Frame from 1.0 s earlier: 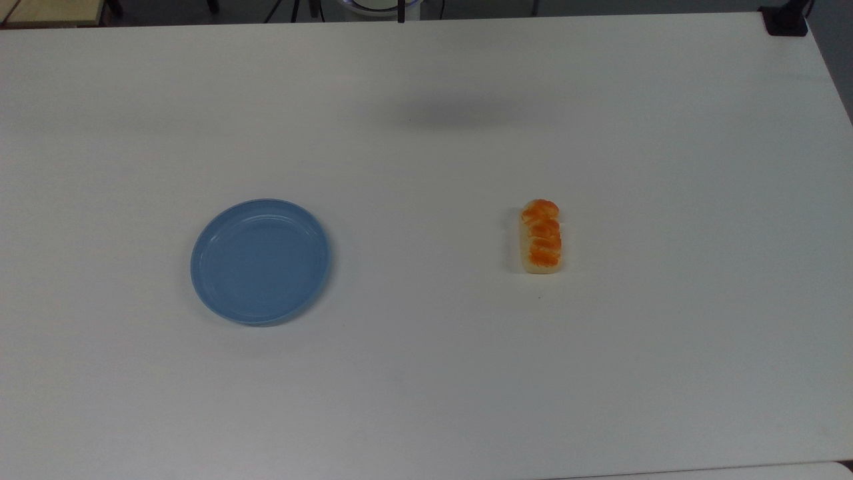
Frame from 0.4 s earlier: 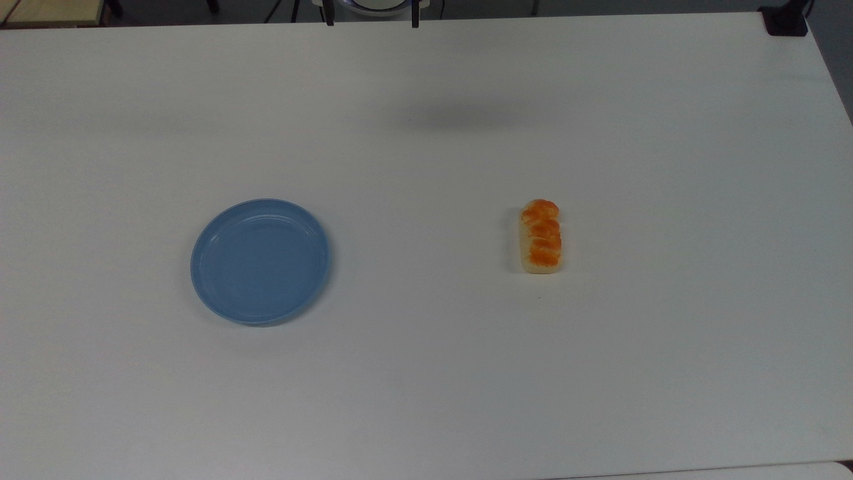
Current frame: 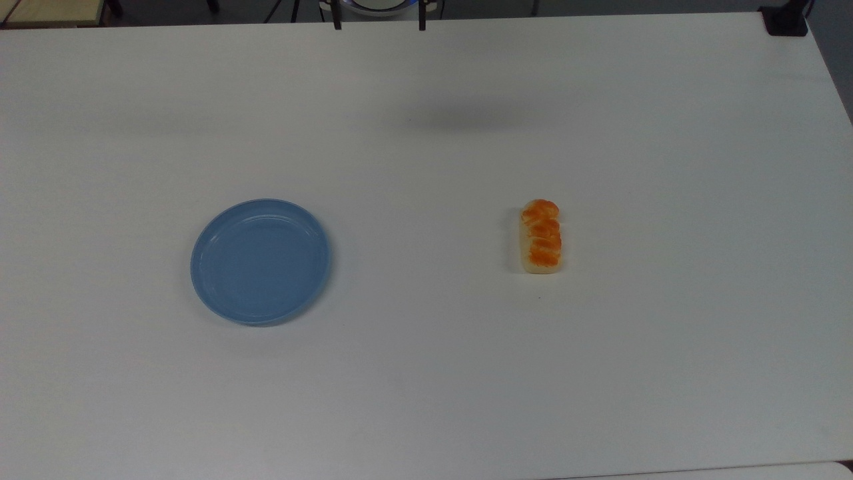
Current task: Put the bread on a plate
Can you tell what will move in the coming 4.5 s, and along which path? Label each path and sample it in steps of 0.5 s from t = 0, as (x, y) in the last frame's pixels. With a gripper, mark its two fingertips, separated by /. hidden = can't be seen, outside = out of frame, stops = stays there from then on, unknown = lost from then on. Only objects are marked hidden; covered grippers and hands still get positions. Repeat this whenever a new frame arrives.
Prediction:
bread roll: (541, 236) (541, 236) (541, 236) (541, 236) (541, 241) (403, 250) (274, 248) stops
gripper: (343, 28)/(419, 29) (421, 119)/(489, 121) (503, 196)/(564, 196) (519, 230)/(573, 229) (531, 242)/(554, 241) (377, 255)/(402, 254) (253, 248)/(278, 246) (252, 252)/(295, 249) (252, 194)/(320, 192) (305, 63)/(381, 69)

